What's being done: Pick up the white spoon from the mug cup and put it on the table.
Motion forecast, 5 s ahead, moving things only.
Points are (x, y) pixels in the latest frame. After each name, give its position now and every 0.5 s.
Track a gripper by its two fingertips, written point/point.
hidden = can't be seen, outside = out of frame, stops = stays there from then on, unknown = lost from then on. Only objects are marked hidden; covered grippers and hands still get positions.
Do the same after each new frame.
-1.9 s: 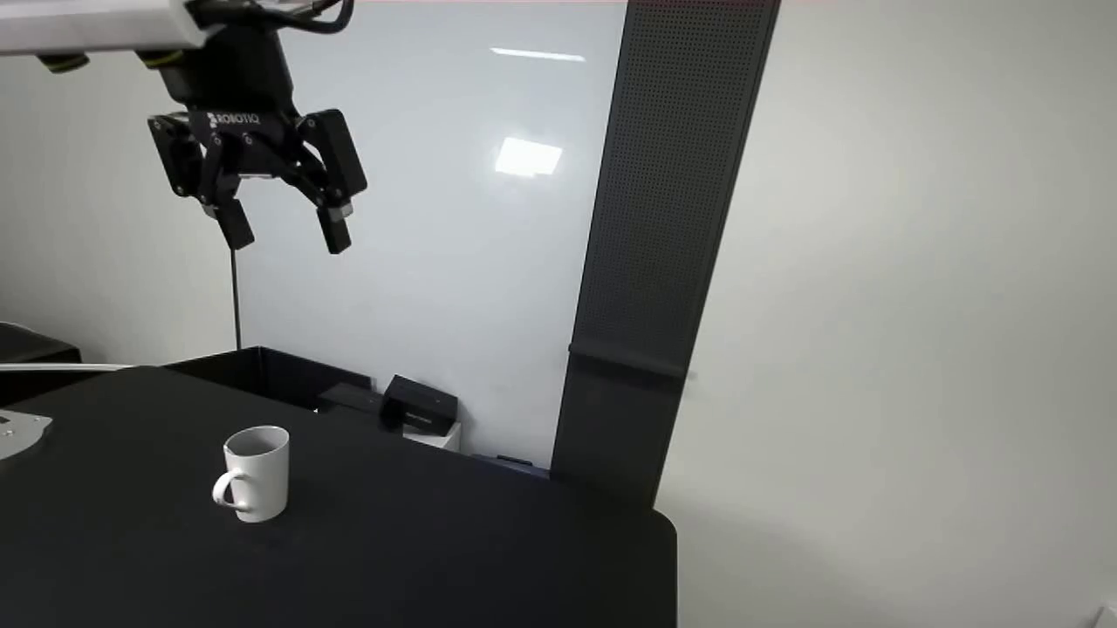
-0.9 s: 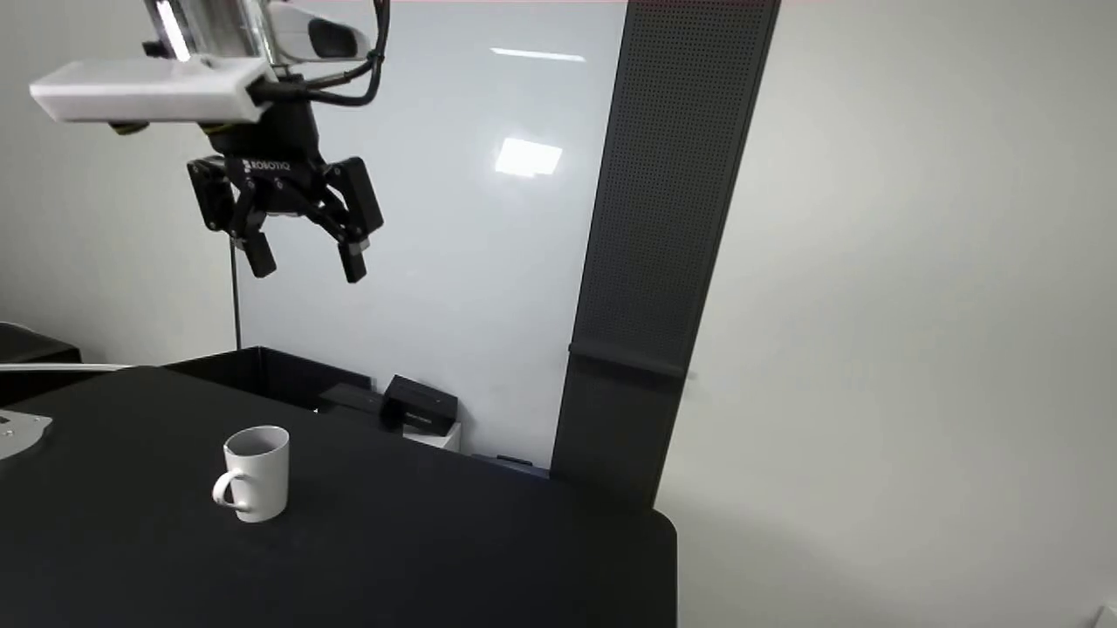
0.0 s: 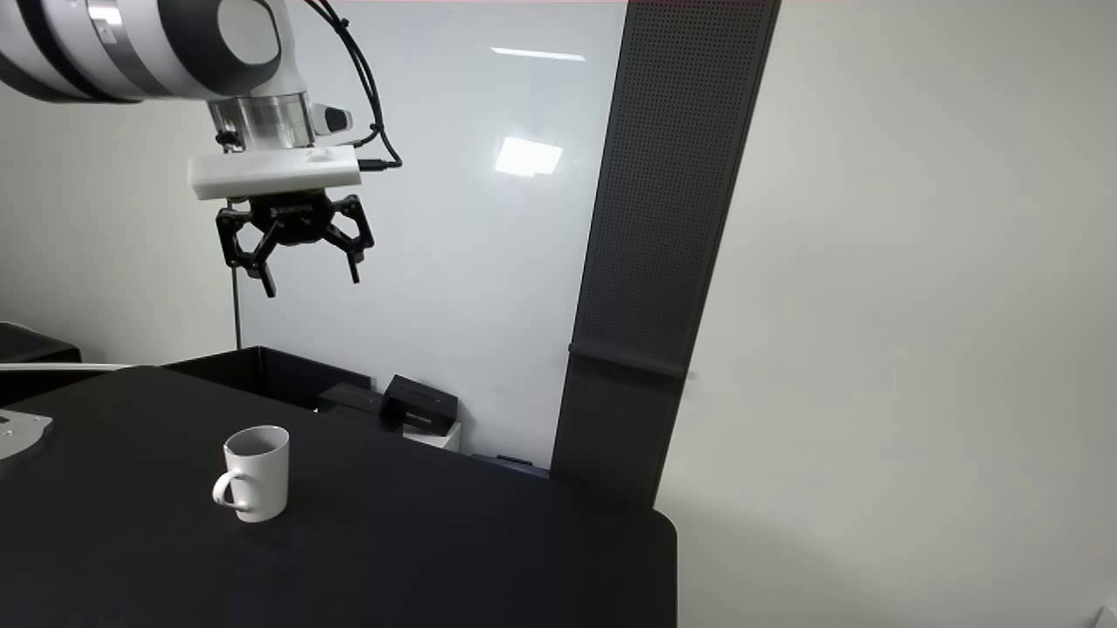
gripper: (354, 280)/(278, 293) (299, 279)/(229, 301) (263, 299)/(193, 325) (240, 333)/(165, 359) (232, 363)/(155, 390) (232, 371)/(156, 398) (233, 371)/(157, 399) (245, 369)/(177, 403) (250, 384)/(185, 419) (241, 394)/(178, 430) (246, 397)/(186, 433)

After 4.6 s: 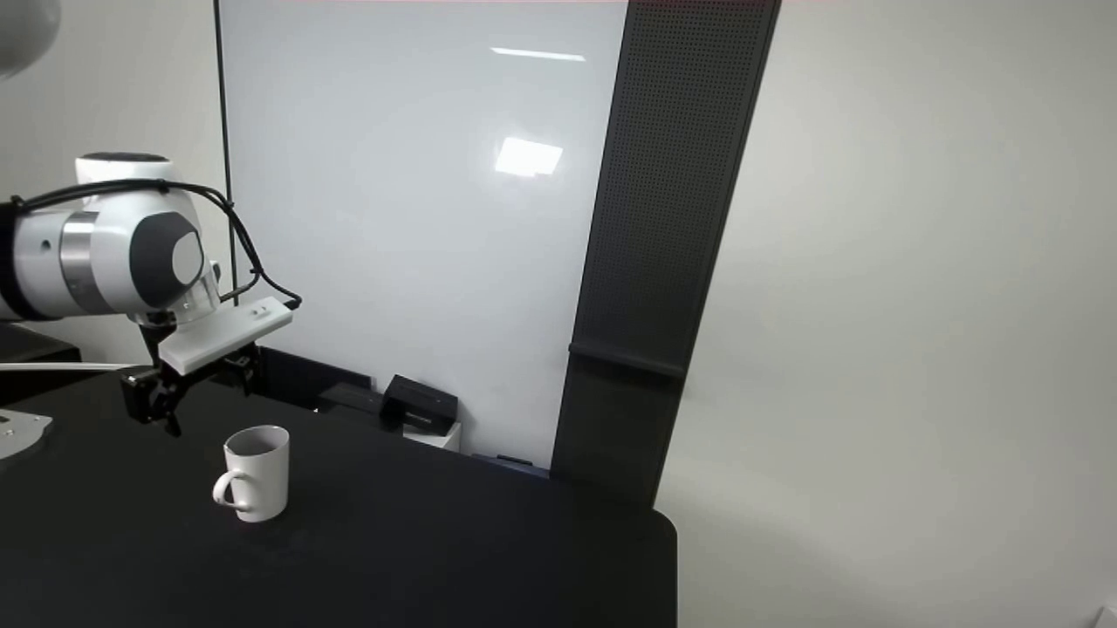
white plastic spoon: hidden hidden hidden hidden hidden hidden hidden hidden (258, 443) (262, 415) (274, 397)
gripper: (241, 394)/(179, 430) (247, 400)/(187, 436) (249, 412)/(190, 448) (251, 420)/(191, 457) (251, 426)/(191, 462) (241, 434)/(200, 460) (227, 444)/(218, 450) (227, 441)/(226, 442) (242, 411)/(241, 412) (245, 383)/(244, 384) (262, 345)/(261, 345)

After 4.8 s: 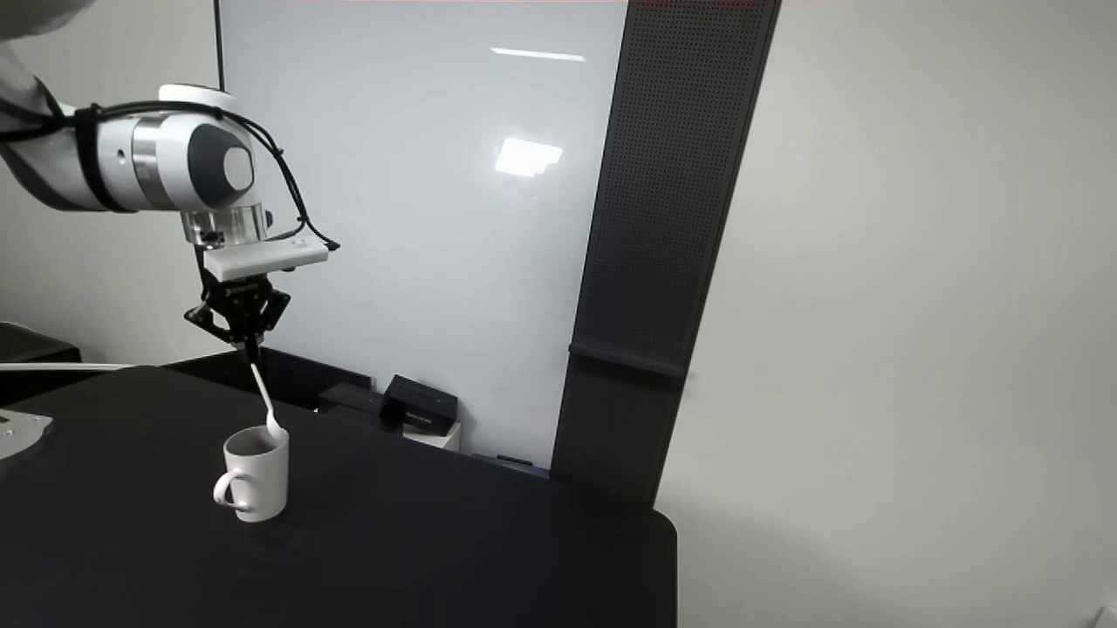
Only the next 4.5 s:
white plastic spoon: (265, 398) (287, 397) (300, 406) (301, 432) (302, 457) (311, 489) (320, 504) (323, 522) (321, 532) (321, 532)
gripper: (253, 360)/(252, 360) (275, 336)/(274, 336) (295, 373)/(294, 374) (308, 400)/(307, 400) (285, 439)/(284, 440) (297, 475)/(296, 475) (306, 478)/(306, 479) (308, 506)/(292, 524) (298, 488)/(249, 528) (291, 461)/(226, 499)

